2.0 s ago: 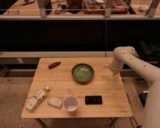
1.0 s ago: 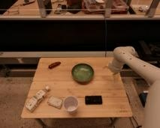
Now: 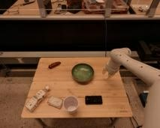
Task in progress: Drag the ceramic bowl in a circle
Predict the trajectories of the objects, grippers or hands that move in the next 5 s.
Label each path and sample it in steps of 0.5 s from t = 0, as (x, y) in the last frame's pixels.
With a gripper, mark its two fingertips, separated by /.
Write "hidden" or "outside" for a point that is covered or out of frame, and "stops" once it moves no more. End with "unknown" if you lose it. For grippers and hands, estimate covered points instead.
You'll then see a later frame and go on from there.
robot's right gripper: (108, 78)/(102, 72) (110, 78)/(105, 72) (108, 79)/(102, 72) (104, 78)/(99, 71) (103, 80)/(98, 73) (102, 79)/(95, 70) (102, 77)/(93, 65) (101, 73)/(90, 61) (99, 77)/(87, 67) (96, 81)/(88, 74) (93, 80)/(87, 75)

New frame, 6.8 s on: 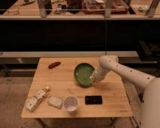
green ceramic bowl: (85, 75) (84, 74) (83, 74) (82, 75) (80, 76) (77, 77) (75, 78) (73, 79) (71, 81) (69, 82) (66, 83)
robot's right gripper: (93, 83)/(92, 82) (96, 83)/(89, 78) (98, 83)/(84, 76) (97, 81)/(83, 74) (96, 81)/(84, 75) (93, 80)/(88, 78) (92, 80)/(91, 79) (92, 84)/(87, 82) (91, 85)/(86, 83) (86, 86)/(80, 84) (82, 84)/(77, 83)

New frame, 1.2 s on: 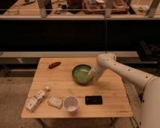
green ceramic bowl: (83, 74) (81, 76) (79, 77) (76, 78) (74, 79) (72, 80) (70, 81) (68, 82) (66, 83) (63, 84) (61, 85)
robot's right gripper: (97, 82)/(83, 75) (97, 81)/(84, 74) (95, 80)/(86, 76) (91, 79)/(90, 78) (94, 82)/(89, 80) (92, 84)/(87, 82) (89, 86)/(84, 84) (84, 85)/(79, 84) (80, 85)/(74, 84) (78, 86)/(73, 85) (75, 86)/(69, 85)

